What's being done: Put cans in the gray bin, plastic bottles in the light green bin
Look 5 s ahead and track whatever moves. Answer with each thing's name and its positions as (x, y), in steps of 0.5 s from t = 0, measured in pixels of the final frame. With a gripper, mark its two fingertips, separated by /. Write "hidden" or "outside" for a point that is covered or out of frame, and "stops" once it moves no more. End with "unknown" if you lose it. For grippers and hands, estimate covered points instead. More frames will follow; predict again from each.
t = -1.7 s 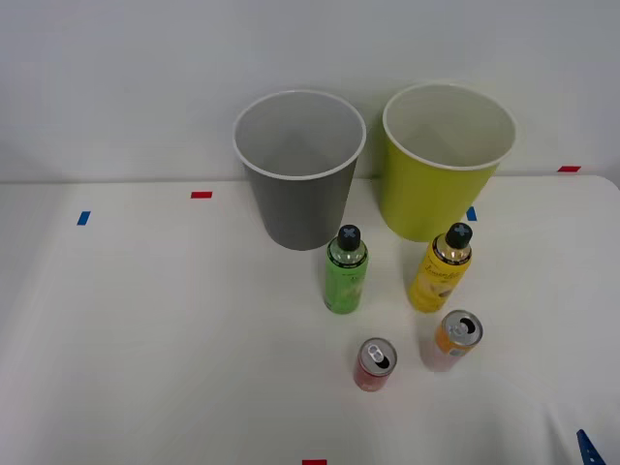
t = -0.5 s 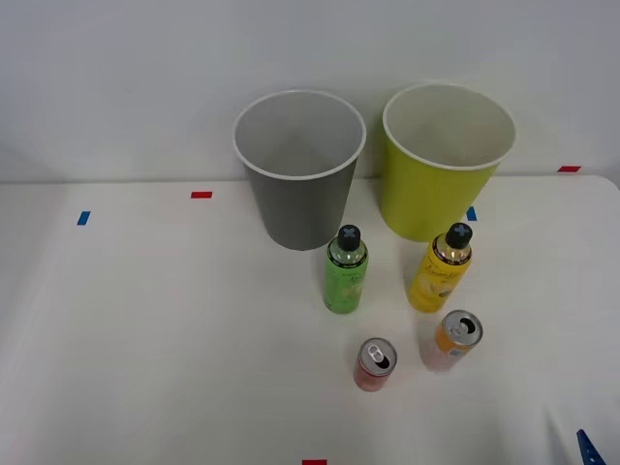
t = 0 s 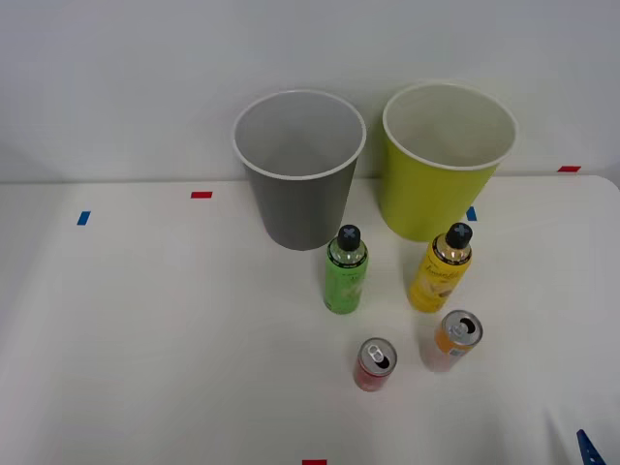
robot's right gripper: (586, 439)/outside (574, 442)/outside (560, 439)/outside (549, 439)/(611, 434) (494, 407)/(546, 393) (485, 404)/(537, 389) (444, 372)/(492, 350) (423, 356)/(473, 331) (413, 339)/(464, 312) (414, 336)/(467, 309) (421, 334)/(463, 312)

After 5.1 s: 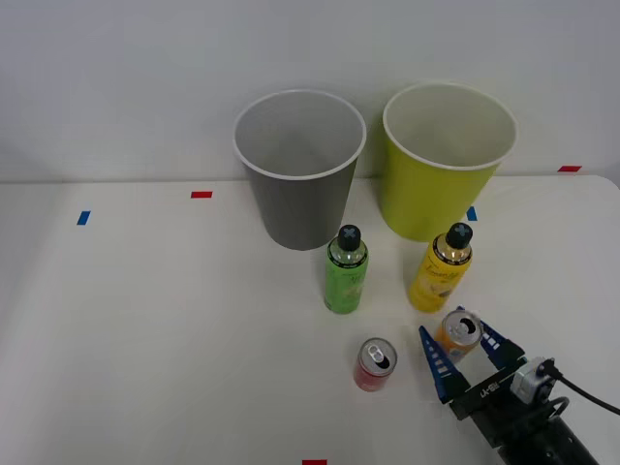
orange can with pink foam wrap: (453, 341) (458, 336) (494, 329) (482, 268) (443, 182) (370, 106) (323, 76) (292, 61) (288, 57) (283, 128) hidden
robot's right gripper: (427, 331)/(457, 316) (442, 321)/(444, 321) (479, 313)/(481, 312) (475, 252)/(476, 252) (435, 159)/(437, 159) (364, 82)/(365, 82) (308, 40)/(309, 40) (278, 42)/(280, 42) (281, 41)/(282, 41) (261, 38)/(306, 40) (257, 36)/(319, 40)

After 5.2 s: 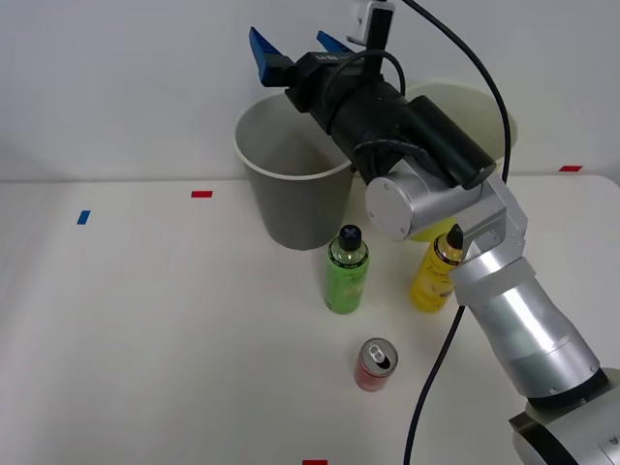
robot's right gripper: (257, 34)/(319, 38) (276, 9)/(337, 18) (341, 51)/(389, 63) (429, 117)/(473, 125) (496, 203)/(557, 200) (520, 280)/(586, 278) (528, 305)/(592, 308) (544, 350)/(616, 353) (554, 381)/outside (546, 410)/outside (545, 413)/outside

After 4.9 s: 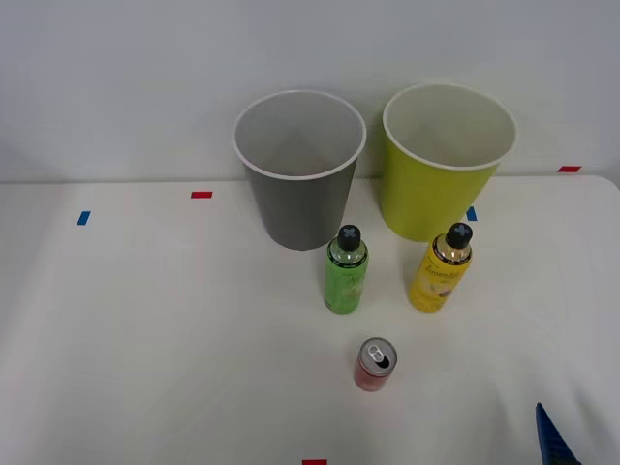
robot's right gripper: (545, 412)/outside (549, 418)/outside (546, 455)/(611, 451) (545, 450)/(607, 434) (499, 456)/(554, 432) (494, 463)/(551, 437) outside/(548, 441) stops

